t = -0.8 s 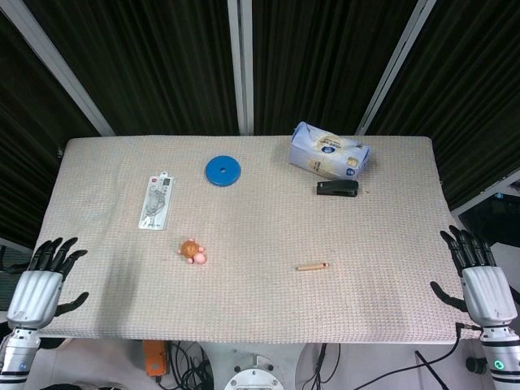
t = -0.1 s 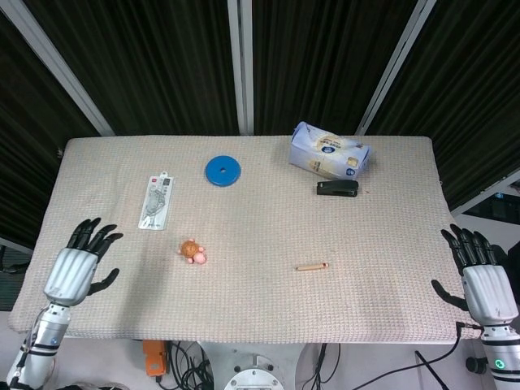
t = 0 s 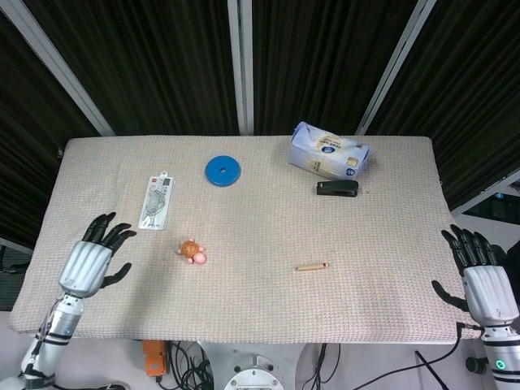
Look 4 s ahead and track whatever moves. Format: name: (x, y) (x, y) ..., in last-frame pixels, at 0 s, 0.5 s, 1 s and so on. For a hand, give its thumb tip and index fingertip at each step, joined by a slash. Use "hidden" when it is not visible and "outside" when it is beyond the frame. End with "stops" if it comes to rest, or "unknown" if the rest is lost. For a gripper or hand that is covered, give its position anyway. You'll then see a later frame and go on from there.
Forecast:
left robot hand: (129, 265)/(135, 233) (172, 258)/(180, 235) (180, 260)/(191, 238) (185, 259)/(191, 244) (187, 260)/(189, 247) (188, 262)/(198, 239) (192, 260)/(198, 244) (193, 257)/(196, 247) (190, 260)/(199, 238)
right robot hand: (433, 282)/(443, 232) (442, 282)/(453, 232) stops

